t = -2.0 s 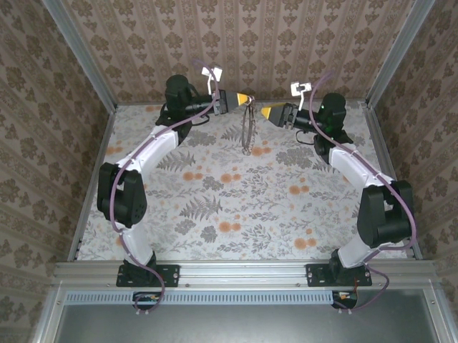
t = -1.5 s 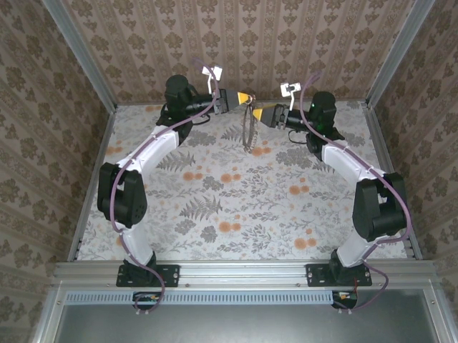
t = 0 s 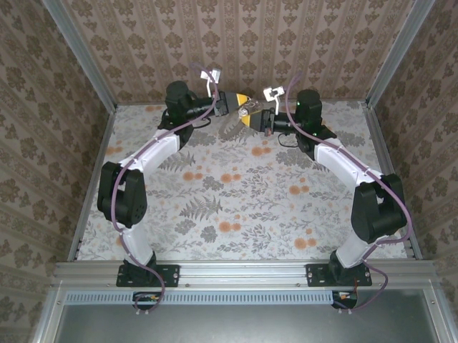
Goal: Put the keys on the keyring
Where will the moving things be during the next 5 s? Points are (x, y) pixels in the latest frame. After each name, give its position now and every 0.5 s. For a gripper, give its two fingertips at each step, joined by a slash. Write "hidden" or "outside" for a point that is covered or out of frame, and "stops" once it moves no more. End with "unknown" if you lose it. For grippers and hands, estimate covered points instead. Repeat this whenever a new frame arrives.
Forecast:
oval metal plate with keyrings: (237, 121) (245, 126) (246, 127) (247, 127) (247, 127) (246, 126) (245, 125) (245, 122) (245, 133) stops
silver key with black tag: (244, 113) (250, 115) (250, 115) (249, 115) (249, 115) (248, 114) (248, 114) (249, 115) (247, 122) stops
robot's left gripper: (246, 98)/(246, 98) (245, 98)/(245, 98) (245, 98)/(245, 98) (246, 99)/(246, 99) (246, 100)/(246, 100) (246, 100)/(246, 100) (246, 99)/(246, 99) (241, 100)/(245, 101) (238, 103)/(240, 103) (243, 107)/(244, 108) (244, 109)/(245, 110)
robot's right gripper: (242, 119)/(242, 119) (250, 124)/(254, 123) (260, 107)/(263, 108) (253, 100)/(256, 102) (250, 99)/(251, 100) (250, 98)/(252, 100) (249, 99)/(249, 100) (253, 100)/(253, 100) (250, 107)/(250, 107) (249, 111)/(249, 111) (249, 111)/(249, 111)

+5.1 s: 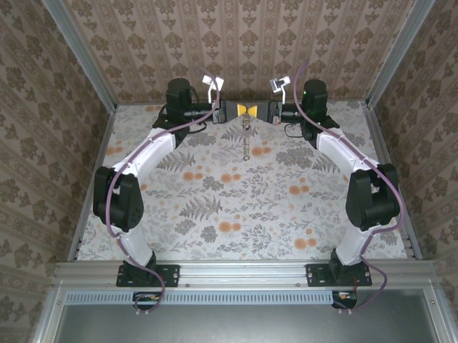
silver key with black tag: (247, 125) (247, 127) (249, 126) (249, 127) (250, 127) (252, 126) (255, 126) (257, 125) (256, 124) stops
robot's left gripper: (244, 109)/(245, 110) (244, 111)/(246, 112) (245, 112)/(247, 113) (247, 114)/(248, 114) (250, 114)/(250, 114) (252, 114)/(252, 114) stops
robot's right gripper: (249, 111)/(249, 111) (249, 111)/(249, 111) (250, 111)/(250, 111) (250, 111)/(250, 111) (251, 110)/(251, 110) (256, 107)/(258, 108) (266, 120)/(269, 120) (257, 130)/(261, 128) (253, 128)/(256, 126) (252, 128)/(254, 126) (250, 127)/(251, 126)

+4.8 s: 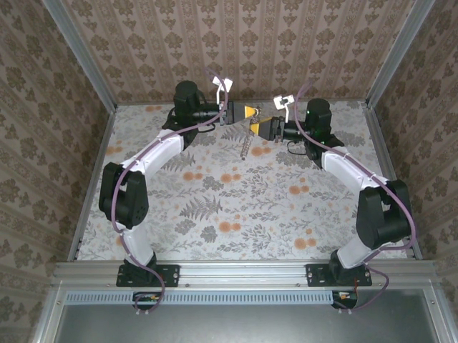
robot's left gripper: (254, 112)/(254, 112) (254, 111)/(254, 111) (252, 112)/(252, 112) (251, 119)/(251, 119) stops

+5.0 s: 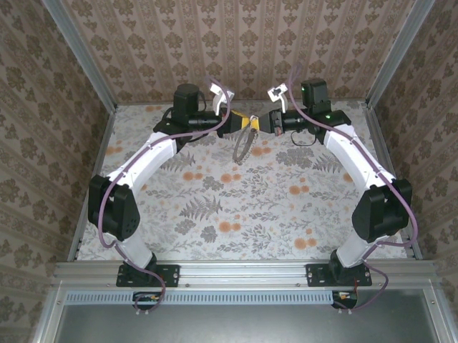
oval metal plate with keyrings: (246, 141) (249, 143) (250, 143) (254, 136) (256, 133) (254, 135) (249, 136) (248, 154) (251, 160) (252, 163) (250, 169)
silver key with black tag: (253, 122) (256, 123) (257, 123) (258, 118) (257, 115) (254, 117) (254, 125) (262, 143) (267, 153) (271, 158) (269, 172)
robot's left gripper: (248, 121)/(248, 121) (249, 121)/(249, 121) (249, 121)/(249, 121) (248, 120)/(250, 123) (237, 119)/(242, 123) (223, 115)/(229, 118) (222, 115)/(228, 118) (224, 116)/(230, 119) (226, 117)/(232, 120) stops
robot's right gripper: (253, 124)/(253, 124) (257, 123)/(257, 123) (257, 125)/(257, 125) (259, 118)/(259, 118) (257, 119)/(257, 119) (252, 116)/(252, 116) (253, 124)/(254, 124) (262, 141)/(262, 141) (266, 152)/(267, 152) (270, 153)/(270, 153) (269, 168)/(269, 168)

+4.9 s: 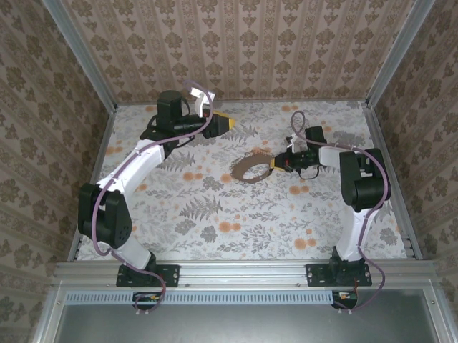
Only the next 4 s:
oval metal plate with keyrings: (252, 167) (241, 175) (239, 177) stops
silver key with black tag: (271, 169) (260, 186) (252, 197) (248, 201) stops
robot's left gripper: (228, 118)/(234, 122) (229, 119)/(234, 123) (229, 120)/(234, 123) (229, 120)/(234, 123) (219, 116)/(233, 123) (178, 124)/(204, 133) (135, 156)/(162, 157) (135, 166)/(161, 165) (134, 161)/(159, 160)
robot's right gripper: (271, 165)/(271, 165) (259, 183)/(259, 183) (249, 194)/(249, 194) (247, 201)/(254, 202) (255, 185)/(270, 185) (289, 142)/(312, 145) (317, 140)/(342, 147) (318, 155)/(343, 160) (310, 159)/(334, 160)

